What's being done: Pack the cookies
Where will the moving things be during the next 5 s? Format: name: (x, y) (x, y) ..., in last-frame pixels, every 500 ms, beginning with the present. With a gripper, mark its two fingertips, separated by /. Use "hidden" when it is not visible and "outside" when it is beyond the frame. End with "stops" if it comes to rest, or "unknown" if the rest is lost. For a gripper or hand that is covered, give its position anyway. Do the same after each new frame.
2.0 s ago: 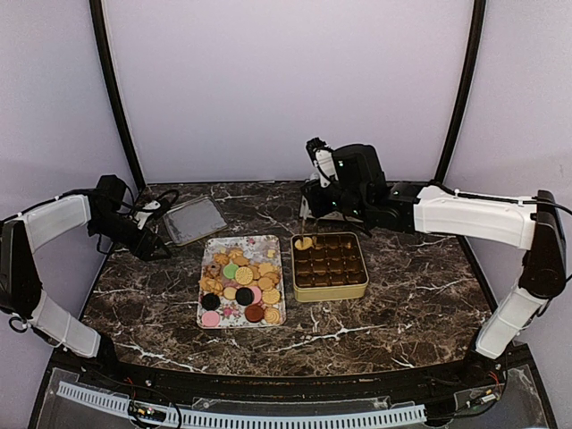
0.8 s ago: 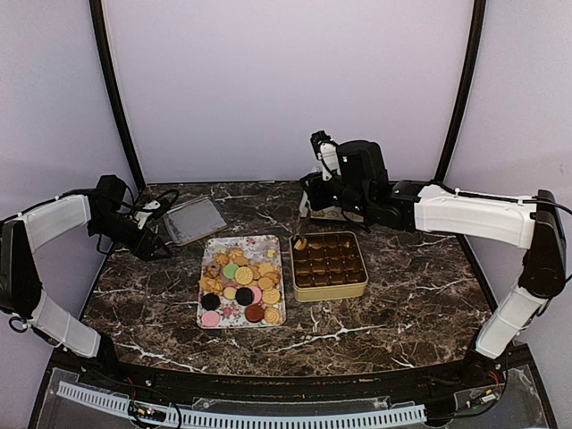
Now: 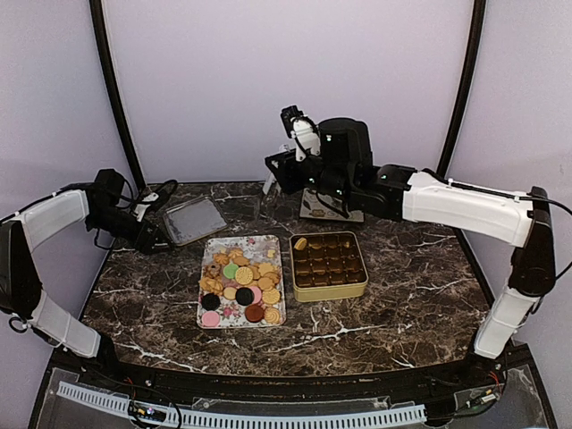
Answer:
white-handled metal tongs: (273, 181) (244, 201) (215, 221) (211, 234) (216, 227) (250, 207) (316, 202) (321, 202) stops
flower cookie with dark centre: (213, 270) (213, 270) (213, 270) (213, 270) (216, 262) (249, 242) (311, 235) (315, 233) (313, 235) (312, 238) (312, 241)
robot's right gripper: (268, 161)/(278, 157) (213, 199)/(222, 194) (202, 204)/(212, 198) (195, 219)/(205, 213) (199, 216)/(207, 211) (233, 184)/(242, 179) (313, 184)/(323, 180) (318, 179)/(328, 176) (315, 183)/(325, 181) (312, 186)/(324, 183) (315, 178)/(327, 175)

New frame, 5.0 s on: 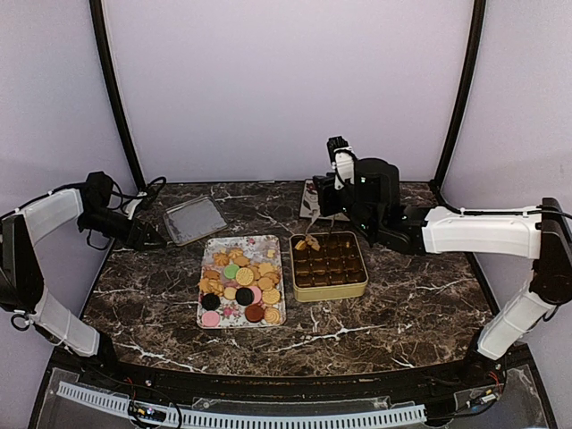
white-handled metal tongs: (324, 202) (325, 201) (322, 195) (305, 189) (277, 201) (250, 214) (246, 218) (245, 211) (243, 203) stops
robot's left gripper: (155, 239)/(165, 245) (156, 238)/(166, 243) (158, 238)/(167, 243) (175, 231)/(179, 236) (208, 230)/(198, 235) (214, 245)/(208, 249) (215, 254)/(215, 254) (216, 243)/(216, 243) (216, 236)/(216, 236) stops
robot's right gripper: (316, 178)/(327, 175) (316, 174)/(325, 172) (314, 169)/(322, 166) (291, 150)/(298, 149) (249, 171)/(254, 171) (240, 161)/(243, 162) (241, 158)/(250, 159) (271, 176)/(286, 181) (248, 187)/(256, 191) (242, 188)/(245, 191) (239, 191)/(243, 192)

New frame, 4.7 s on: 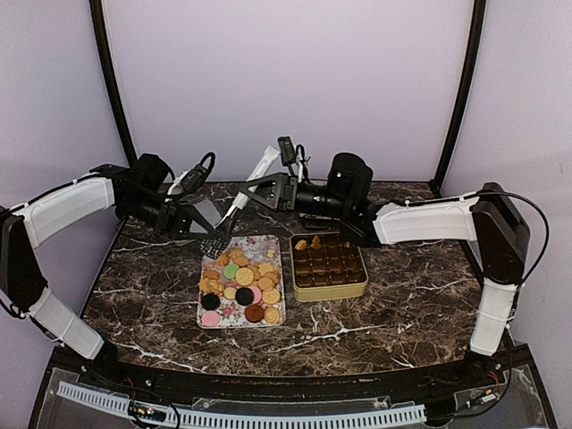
white-handled metal tongs: (242, 199) (244, 201) (245, 200) (234, 203) (220, 211) (212, 225) (213, 216) (214, 206) (266, 199) (330, 202) (331, 204)
golden swirl cookie: (221, 259) (221, 259) (221, 259) (221, 259) (221, 259) (222, 259) (222, 251) (222, 243) (268, 236) (326, 236) (321, 238)
robot's left gripper: (216, 234)/(216, 234) (218, 231)/(218, 231) (209, 222)/(213, 234) (160, 220)/(176, 226) (153, 227)/(170, 232) stops
robot's right gripper: (240, 188)/(243, 191) (243, 190)/(248, 190) (245, 193)/(251, 191) (219, 206)/(229, 200) (210, 216)/(222, 210) (205, 223)/(218, 216) (207, 226)/(218, 220) (208, 209)/(219, 203) (256, 189)/(268, 184) (324, 192)/(336, 190) (329, 192)/(339, 190)

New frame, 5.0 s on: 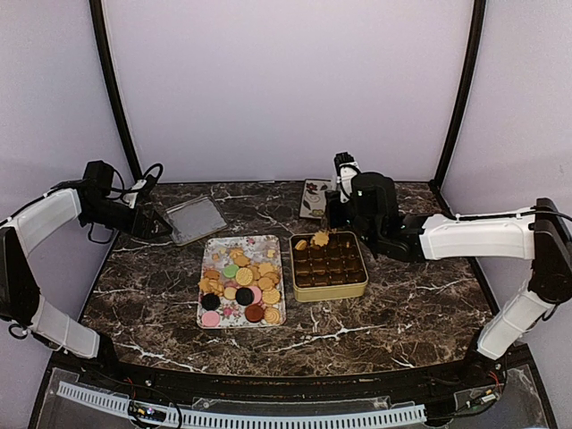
white-handled metal tongs: (331, 205) (324, 206) (323, 208) (325, 206) (326, 204) (319, 204) (317, 205) (324, 206) (330, 202) (322, 202) (311, 204)
robot's right gripper: (328, 192)/(339, 190) (320, 199)/(335, 195) (316, 203)/(333, 199) (321, 200)/(337, 195) (327, 191)/(343, 187) (321, 188)/(338, 184) (310, 194)/(327, 189) (318, 199)/(333, 194) (327, 193)/(343, 189) (311, 186)/(326, 182) (302, 194)/(317, 190)

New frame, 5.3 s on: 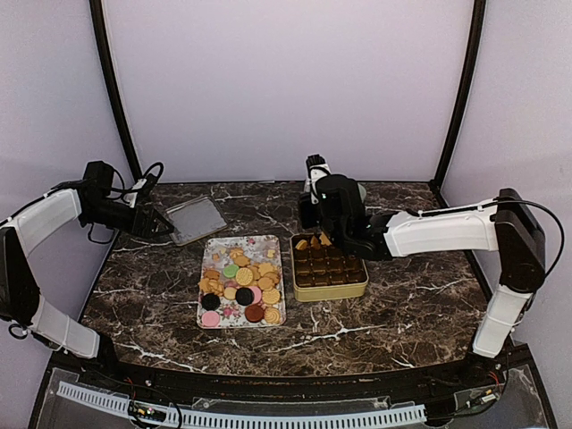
white-handled metal tongs: (310, 205) (321, 209) (314, 197) (243, 197) (231, 212) (224, 222) (228, 215) (250, 186) (327, 199) (349, 202) (349, 209)
golden swirl cookie: (235, 254) (235, 254) (235, 254) (235, 254) (235, 254) (235, 254) (236, 246) (250, 219) (325, 232) (345, 235) (347, 243)
robot's right gripper: (302, 193)/(316, 190) (317, 199)/(330, 196) (311, 190)/(326, 188) (240, 185)/(256, 180) (218, 214)/(234, 206) (219, 218)/(234, 211) (224, 217)/(236, 211) (238, 175)/(252, 170) (329, 192)/(343, 188) (347, 194)/(361, 192) (345, 201)/(361, 198)

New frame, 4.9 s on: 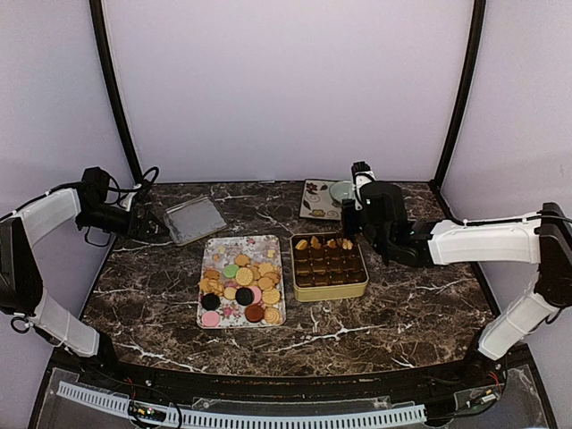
white-handled metal tongs: (349, 209) (346, 208) (308, 179) (279, 195) (250, 212) (231, 223) (230, 221) (235, 227) (245, 215) (270, 208) (299, 214)
leaf-shaped golden cookie: (241, 260) (241, 260) (241, 260) (241, 260) (241, 260) (242, 260) (242, 259) (246, 258) (254, 247) (277, 241) (304, 247)
robot's right gripper: (345, 201)/(361, 198) (342, 199)/(358, 197) (302, 172)/(320, 168) (231, 205)/(247, 198) (226, 221)/(240, 214) (226, 217)/(241, 211) (224, 214)/(239, 207) (228, 221)/(241, 215) (236, 213)/(247, 207) (274, 196)/(286, 191) (294, 206)/(307, 202)

